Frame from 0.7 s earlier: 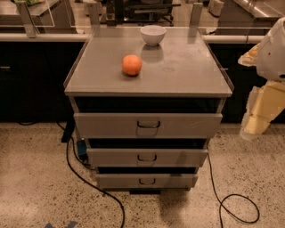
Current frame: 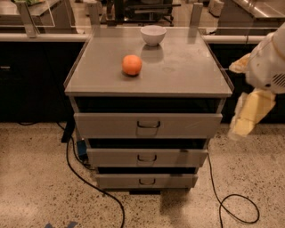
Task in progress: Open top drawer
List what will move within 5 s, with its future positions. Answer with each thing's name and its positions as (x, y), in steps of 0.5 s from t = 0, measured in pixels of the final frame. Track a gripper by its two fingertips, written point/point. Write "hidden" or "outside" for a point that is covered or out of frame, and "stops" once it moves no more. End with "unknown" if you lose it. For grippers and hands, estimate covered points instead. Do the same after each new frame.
robot gripper with yellow fingers: (235, 137)/(230, 68) (223, 138)/(221, 74) (211, 140)/(212, 79) (199, 143)/(203, 86) (187, 150)/(195, 95) (184, 150)/(193, 96) (181, 152)/(191, 101) (177, 154)/(190, 106) (168, 152)/(182, 107) (160, 149)/(174, 107) (157, 147)/(170, 107)

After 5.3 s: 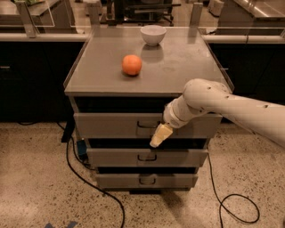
grey drawer with metal handle: (148, 124) (148, 124) (148, 125) (148, 127) (148, 132) (148, 135) (148, 139) (148, 143) (148, 143) (148, 145) (149, 150)
robot gripper with yellow fingers: (153, 145)/(166, 107) (153, 147)/(166, 109) (153, 149)/(166, 111) (154, 153)/(167, 115) (156, 160)/(170, 120) (158, 164)/(172, 124) (160, 172)/(174, 129) (162, 180)/(176, 134) (163, 181)/(176, 135) (163, 188)/(177, 140) (166, 192)/(179, 146)

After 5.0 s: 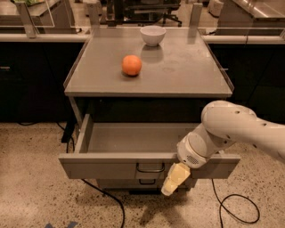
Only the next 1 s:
grey drawer with metal handle: (149, 150) (149, 151) (149, 155)
robot gripper with yellow fingers: (166, 192)/(179, 146) (170, 203)/(184, 151) (181, 210)/(196, 158)

